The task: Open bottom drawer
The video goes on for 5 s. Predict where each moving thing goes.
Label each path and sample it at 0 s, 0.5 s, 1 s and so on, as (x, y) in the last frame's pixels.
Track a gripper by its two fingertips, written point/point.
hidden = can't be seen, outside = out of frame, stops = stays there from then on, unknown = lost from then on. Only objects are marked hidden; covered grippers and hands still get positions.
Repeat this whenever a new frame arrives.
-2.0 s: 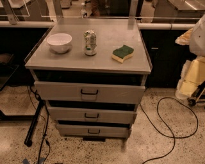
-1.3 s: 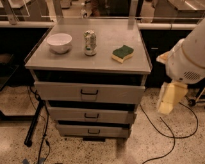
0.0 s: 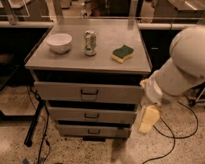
robot gripper with yellow fingers: (140, 83)/(142, 133) (131, 95)/(131, 140) (127, 101)/(127, 145) (124, 107)/(124, 150) (119, 117)/(118, 157) (117, 122)/(117, 160) (115, 129)/(115, 163) (112, 134)/(113, 163) stops

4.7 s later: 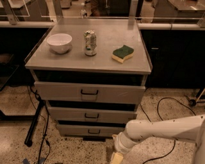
robot gripper with yellow fingers: (112, 136)/(113, 163) (112, 135)/(112, 163) (109, 136)/(109, 163) (106, 138)/(107, 163) (103, 140)/(104, 163) (102, 139)/(102, 163) (101, 138)/(99, 163) (101, 138)/(98, 163) (97, 135)/(93, 161) stops

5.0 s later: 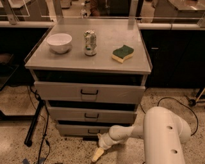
robot gripper with yellow fingers: (98, 135)/(93, 161) (97, 132)/(92, 159) (94, 130)/(88, 156) (94, 130)/(88, 156) (94, 130)/(88, 157) (94, 132)/(89, 158) (96, 135)/(91, 161) (96, 135)/(91, 161) (96, 135)/(91, 161) (96, 136)/(91, 162) (96, 137)/(92, 163)

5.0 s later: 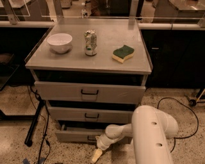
robot gripper with yellow fingers: (96, 137)/(92, 163) (96, 137)/(92, 163) (96, 138)/(93, 163) (96, 140)/(92, 163) (97, 141)/(93, 163) (97, 142)/(93, 163) (97, 143)/(93, 163) (93, 141)/(90, 163) (91, 141)/(89, 163) (91, 142)/(88, 163) (93, 145)/(90, 163)

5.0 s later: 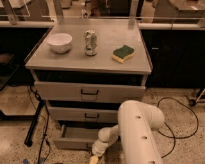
robot gripper with yellow fingers: (93, 145)/(90, 163) (94, 146)/(91, 163) (95, 147)/(92, 163) (96, 147)/(92, 163) (96, 148)/(92, 163) (98, 152)/(94, 163) (99, 156)/(96, 163) (105, 162)/(102, 163) (103, 162)/(100, 163) (96, 158)/(93, 163) (90, 154)/(86, 163)

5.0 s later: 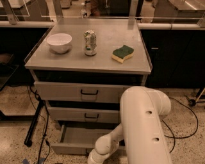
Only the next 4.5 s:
grey drawer with black handle: (93, 140) (93, 140) (93, 140) (93, 140) (93, 140) (93, 140) (93, 140) (93, 142) (92, 144) (92, 144)
robot gripper with yellow fingers: (90, 154)/(86, 163) (93, 152)/(89, 163) (96, 146)/(91, 163) (98, 142)/(91, 163) (99, 139)/(92, 163) (100, 137)/(93, 163) (101, 138)/(95, 163) (103, 143)/(96, 163) (105, 149)/(98, 163) (107, 154)/(101, 163)

